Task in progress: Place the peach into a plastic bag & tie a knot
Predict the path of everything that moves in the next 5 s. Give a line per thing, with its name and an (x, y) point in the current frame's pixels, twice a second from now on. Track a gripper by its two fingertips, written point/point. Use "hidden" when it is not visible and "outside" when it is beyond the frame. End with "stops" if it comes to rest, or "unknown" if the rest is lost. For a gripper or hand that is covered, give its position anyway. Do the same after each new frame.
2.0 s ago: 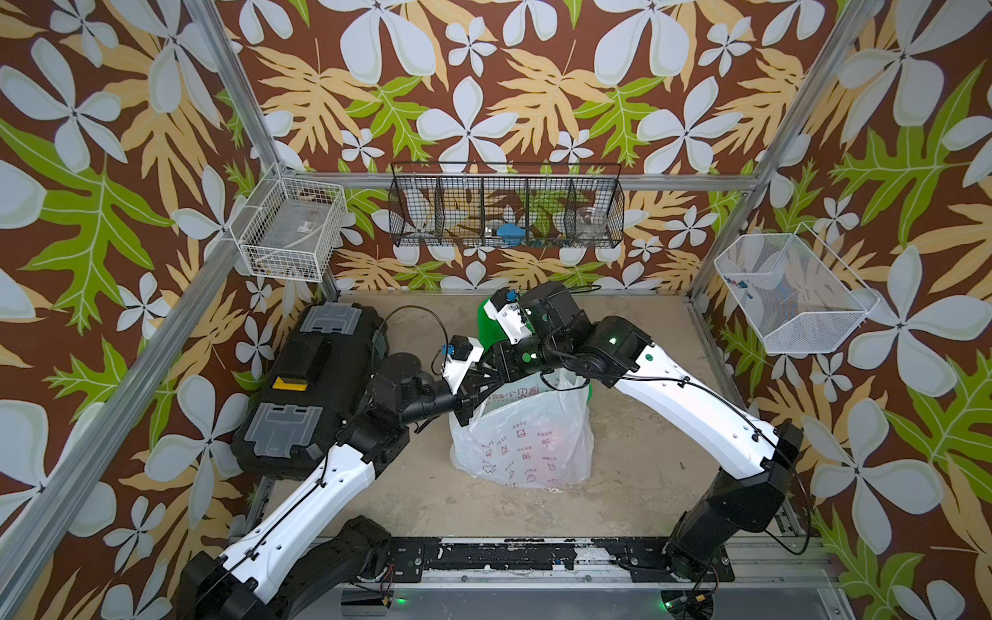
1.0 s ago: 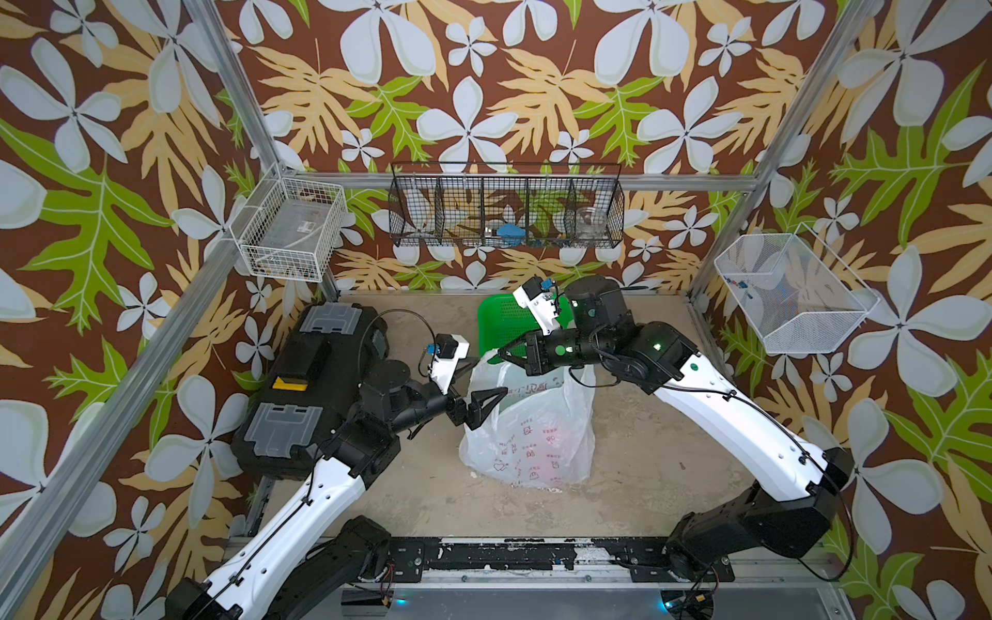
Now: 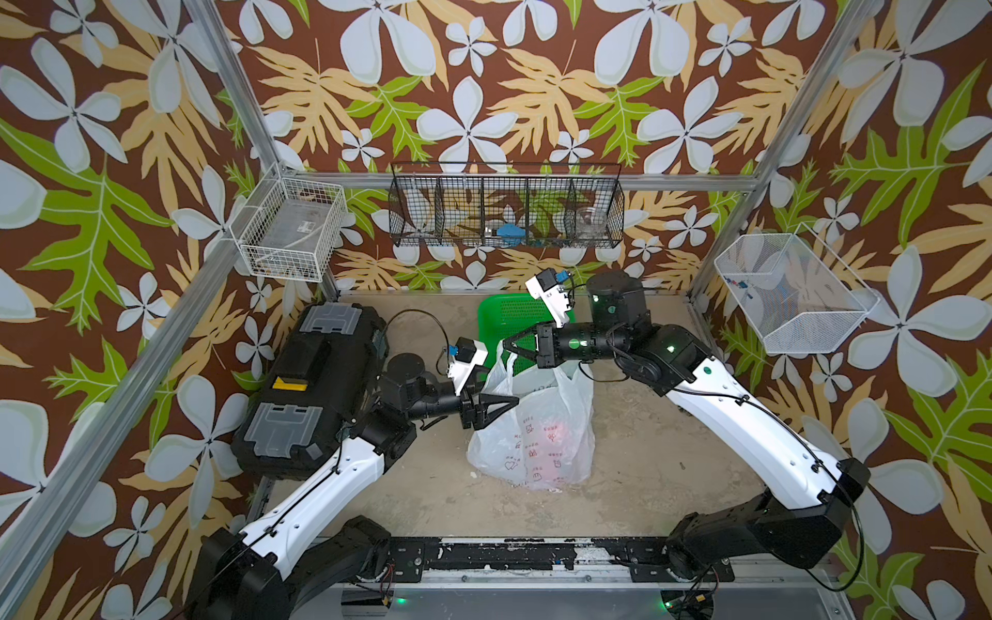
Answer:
robot's left gripper: (507, 377)/(518, 400) (515, 378)/(517, 382) (513, 376)/(513, 377) (514, 376)/(515, 377) (514, 379)/(514, 380) (504, 374)/(504, 374) (492, 371)/(492, 371) (490, 367)/(490, 368) stops
robot's right gripper: (503, 345)/(503, 345) (501, 345)/(501, 345) (566, 331)/(584, 326) (560, 345)/(577, 347) (556, 328)/(556, 328) (542, 328)/(542, 328) (541, 344)/(542, 343) (561, 372)/(577, 354) (548, 373)/(568, 352) (538, 397)/(557, 372) (551, 383)/(570, 364)

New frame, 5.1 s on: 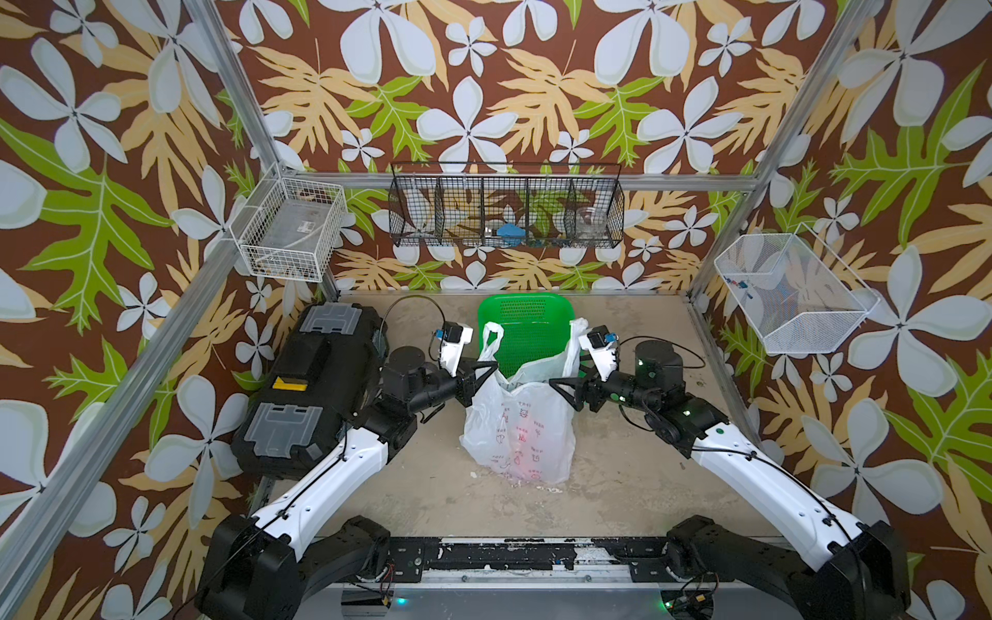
robot's left gripper: (496, 364)/(497, 364) (497, 363)/(498, 364) (507, 372)/(507, 372) (513, 379)/(514, 380) (506, 384)/(512, 390) (504, 377)/(514, 391) (506, 369)/(516, 382) (510, 373)/(516, 381) stops
robot's right gripper: (550, 381)/(569, 362) (556, 372)/(558, 370) (549, 369)/(549, 369) (522, 376)/(522, 376) (517, 380)/(517, 380) (512, 386)/(512, 386) (509, 390)/(509, 389) (509, 389)/(509, 388) (512, 389)/(514, 385) (529, 363)/(546, 344) (502, 342)/(517, 335)

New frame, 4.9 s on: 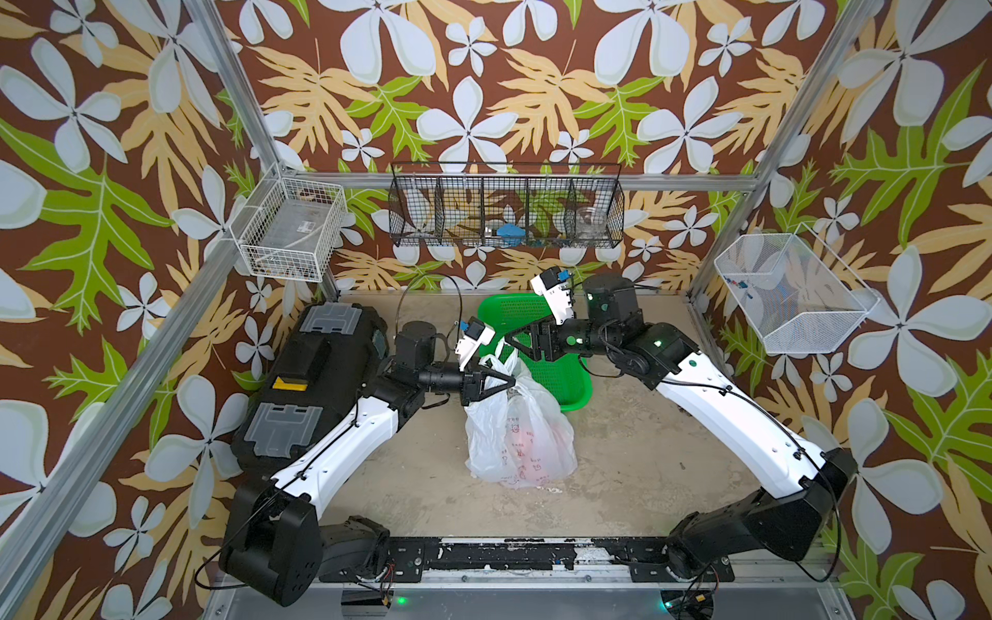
robot's right gripper: (505, 338)/(522, 331) (506, 349)/(508, 348) (524, 348)/(525, 348) (534, 381)/(535, 381) (513, 402)/(513, 402) (518, 394)/(518, 393) (513, 396)/(514, 396) (509, 400)/(509, 400) (516, 392)/(524, 381) (520, 387)/(528, 374) (512, 410)/(518, 393)

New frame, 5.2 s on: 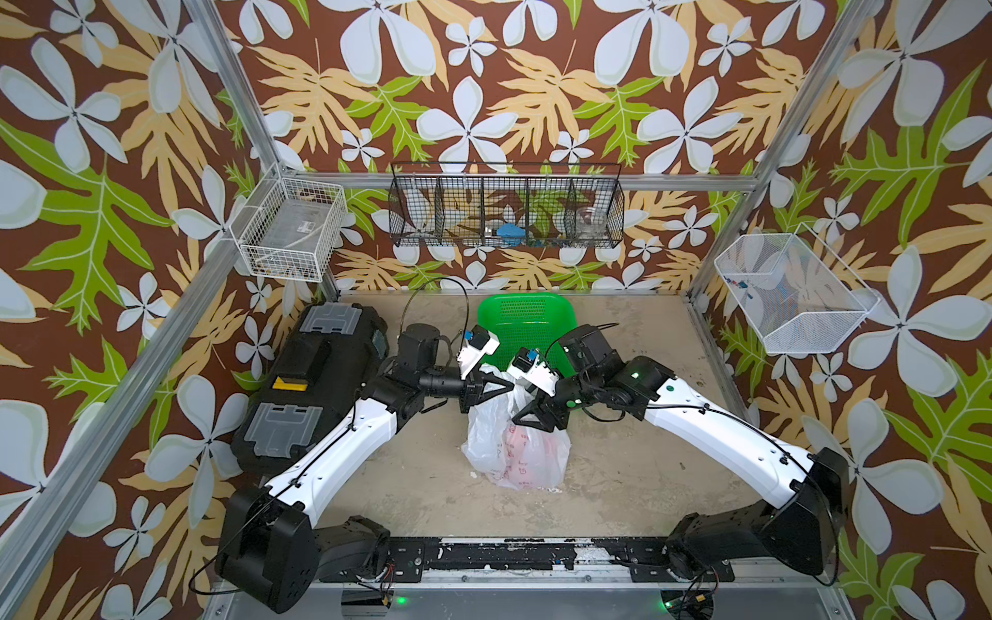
robot's right gripper: (513, 422)/(520, 403) (513, 422)/(519, 406) (516, 402)/(519, 397) (506, 402)/(510, 396) (502, 386)/(504, 384) (509, 371)/(510, 371) (501, 381)/(511, 369) (504, 399)/(512, 384) (498, 408)/(506, 390) (501, 407)/(506, 395) (501, 396)/(503, 392)

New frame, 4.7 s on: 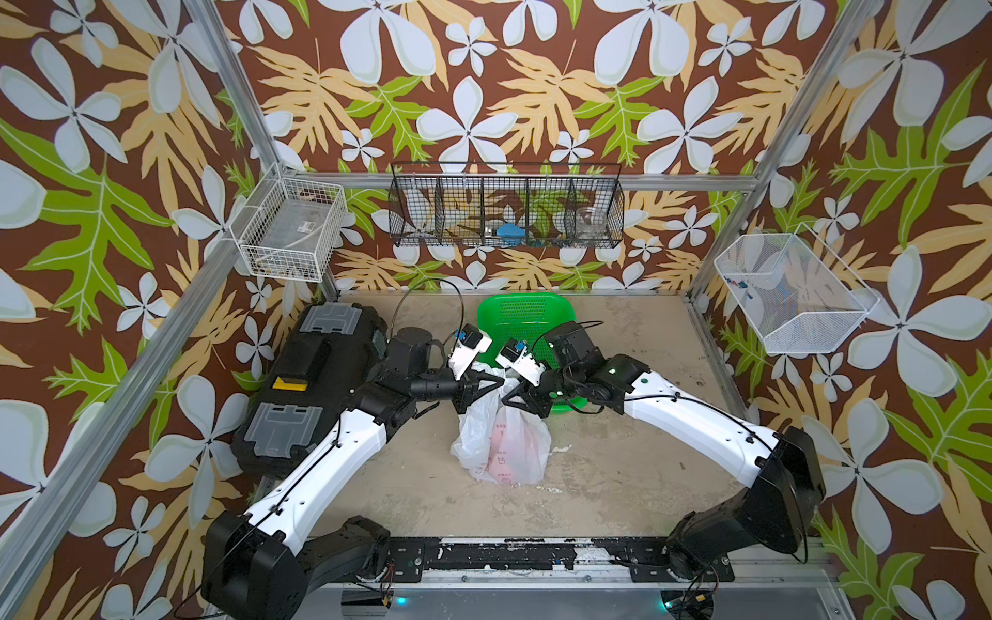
robot's right gripper: (503, 401)/(507, 393) (493, 399)/(496, 395) (498, 371)/(503, 369) (502, 374)/(517, 362) (518, 391)/(526, 387) (510, 382)/(513, 381) (488, 395)/(488, 395) (486, 389)/(495, 385) (512, 377)/(525, 364) (503, 383)/(514, 362) (496, 392)/(502, 373)

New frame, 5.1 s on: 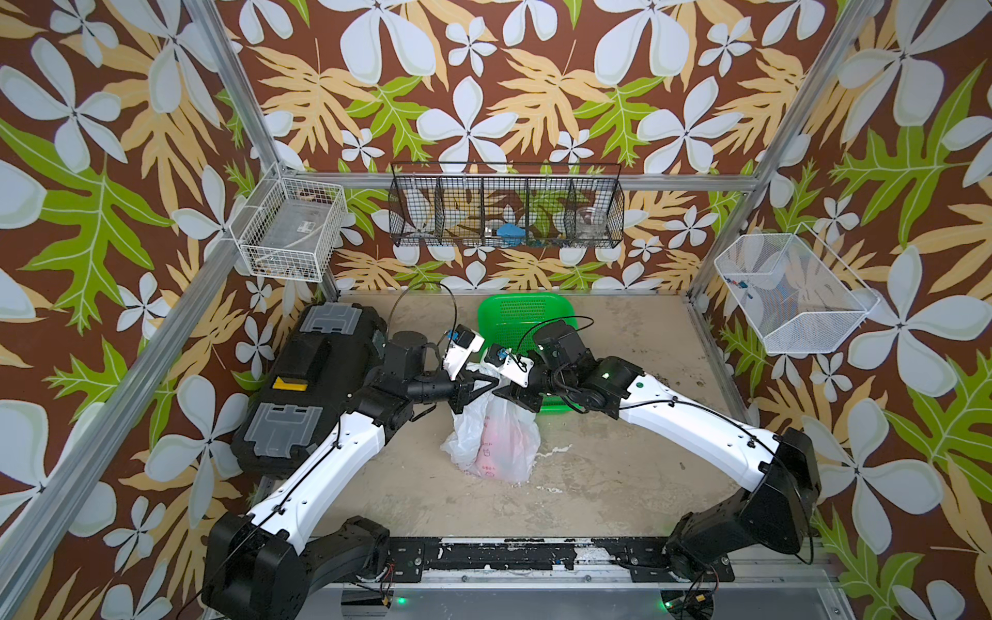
white plastic bag: (493, 426) (493, 426) (493, 426) (502, 424) (510, 423) (508, 423) (515, 424) (503, 418) stops
robot's left gripper: (498, 381)/(498, 382) (497, 379)/(497, 380) (480, 386)/(488, 392) (500, 410)/(500, 410) (526, 413)/(526, 414) (492, 393)/(499, 400) (513, 413)/(518, 419) (481, 390)/(492, 397) (488, 363)/(497, 367) (500, 369)/(506, 375) (504, 373)/(505, 373)
robot's right gripper: (494, 392)/(500, 374) (491, 387)/(493, 382) (498, 373)/(498, 373) (504, 366)/(504, 366) (513, 360)/(513, 359) (516, 371)/(516, 371) (508, 366)/(509, 366) (515, 364)/(516, 363) (511, 366)/(512, 366) stops

